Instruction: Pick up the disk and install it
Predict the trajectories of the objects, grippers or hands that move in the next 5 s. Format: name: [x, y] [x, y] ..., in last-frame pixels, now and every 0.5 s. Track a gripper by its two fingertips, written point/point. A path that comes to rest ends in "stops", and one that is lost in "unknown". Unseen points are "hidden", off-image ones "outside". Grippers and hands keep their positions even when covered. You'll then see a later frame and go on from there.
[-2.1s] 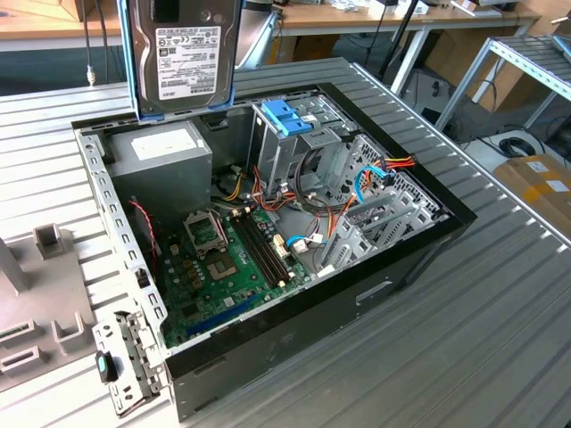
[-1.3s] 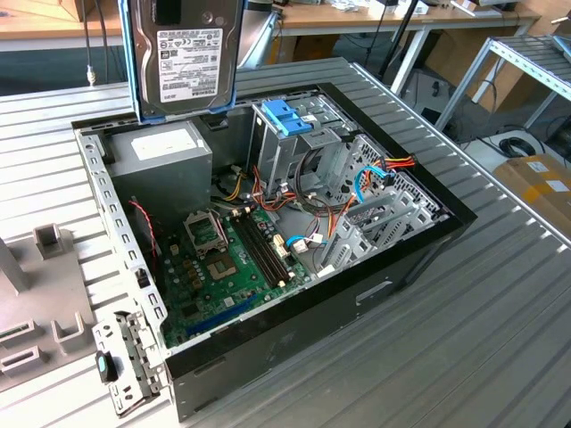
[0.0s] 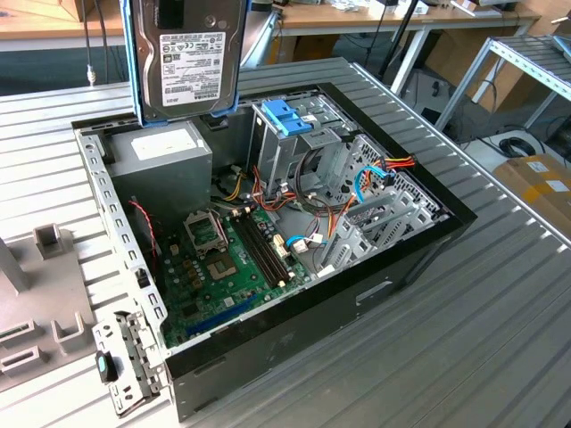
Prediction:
hard disk in blue caddy: [187, 39] [189, 41] [190, 43] [191, 45] [192, 46] [193, 47] [194, 49] [196, 50] stops
gripper: [163, 14]/[174, 30] [164, 16]/[175, 32] [166, 18]/[177, 34] [167, 20]/[179, 36] [169, 22]/[180, 39] [170, 24]/[181, 40] [170, 25]/[182, 42] [171, 26]/[183, 43] stops

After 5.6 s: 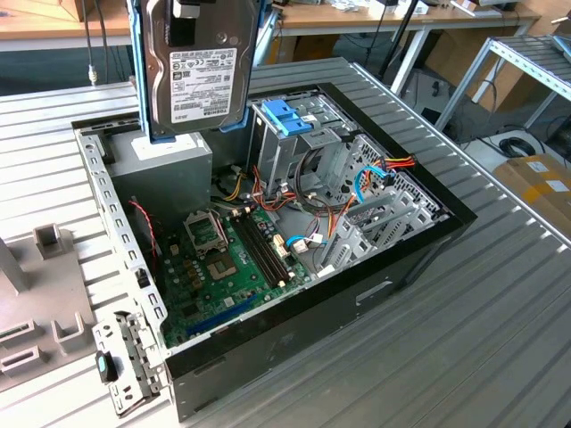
hard disk in blue caddy: [199, 55] [199, 56] [200, 57] [201, 59] [202, 60] [203, 62] [203, 63] [204, 64] [205, 66] stops
gripper: [174, 31]/[186, 48] [174, 33]/[186, 50] [175, 34]/[187, 51] [176, 35]/[188, 52] [177, 36]/[189, 54] [177, 37]/[189, 55] [178, 39]/[190, 56] [179, 40]/[191, 57] [180, 41]/[192, 59] [181, 43]/[193, 61] [182, 45]/[195, 63]

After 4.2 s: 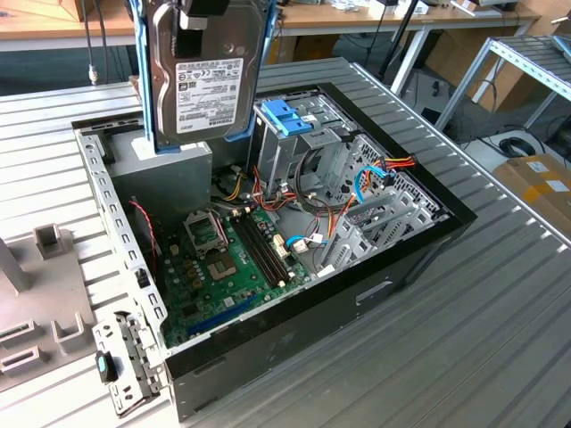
hard disk in blue caddy: [205, 66] [206, 68] [207, 70] [209, 72] [211, 74] [213, 77] [216, 80] [219, 83] [225, 87] [236, 90] [252, 90]
gripper: [180, 42]/[192, 60] [181, 43]/[194, 61] [183, 45]/[195, 63] [185, 48]/[197, 66] [187, 51]/[200, 69] [189, 53]/[202, 72] [192, 57]/[205, 76] [194, 60]/[207, 79] [197, 63]/[210, 83] [224, 67]/[239, 86] [229, 67]/[244, 86]

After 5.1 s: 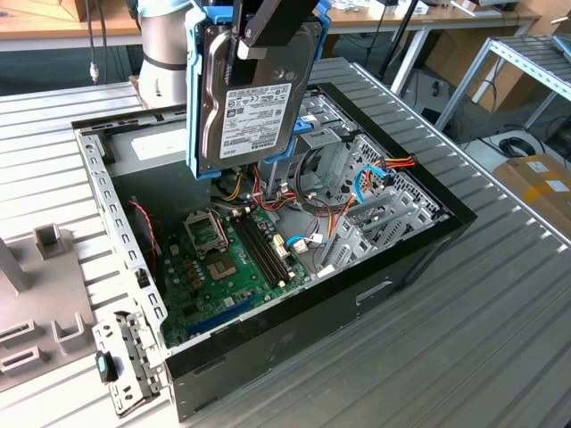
hard disk in blue caddy: [252, 90] [254, 90] [257, 91] [259, 91] [261, 91] [264, 92] [267, 92] [269, 92] [271, 93] stops
gripper: [230, 67]/[245, 86] [232, 67]/[247, 87] [235, 68]/[250, 87] [238, 68]/[253, 87] [240, 68]/[256, 87] [243, 68]/[258, 88] [245, 69]/[260, 88] [247, 69]/[263, 88] [250, 70]/[265, 89] stops

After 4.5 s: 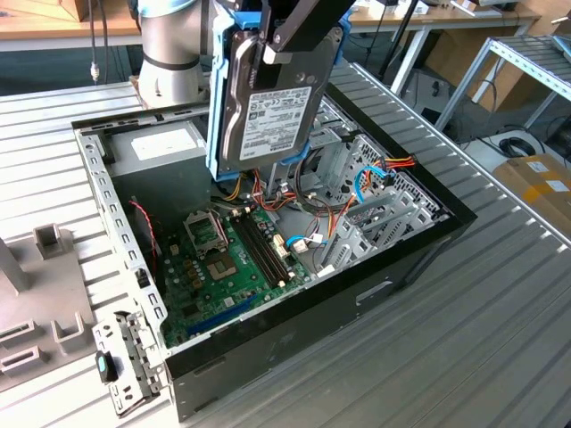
hard disk in blue caddy: [273, 94] [275, 94] [276, 94] [280, 95] [283, 96] [285, 96] [287, 96] [289, 97] [291, 98] [293, 98] [296, 98]
gripper: [252, 70]/[268, 89] [254, 71]/[270, 90] [256, 71]/[272, 90] [259, 72]/[275, 91] [263, 73]/[279, 92] [266, 74]/[281, 92] [268, 74]/[284, 93] [270, 75]/[286, 93] [272, 75]/[288, 94] [275, 75]/[291, 94] [278, 76]/[294, 94]

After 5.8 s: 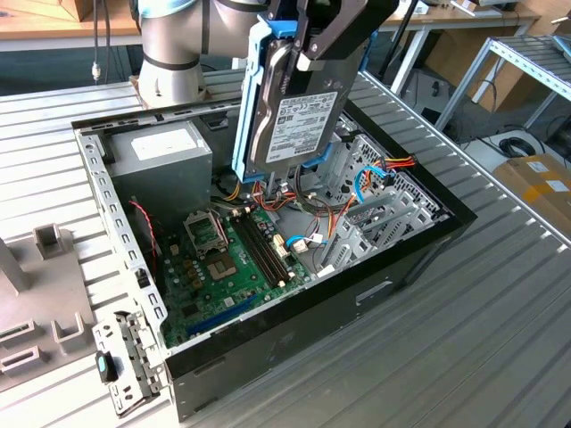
hard disk in blue caddy: [300, 98] [302, 99] [305, 99] [307, 99] [311, 99] [314, 99] [317, 99] [320, 100] [322, 100] stops
gripper: [282, 76]/[298, 94] [285, 76]/[301, 94] [288, 76]/[304, 94] [290, 76]/[306, 94] [293, 76]/[309, 95] [297, 77]/[313, 95] [301, 77]/[317, 95] [304, 77]/[320, 95] [307, 77]/[323, 95] stops

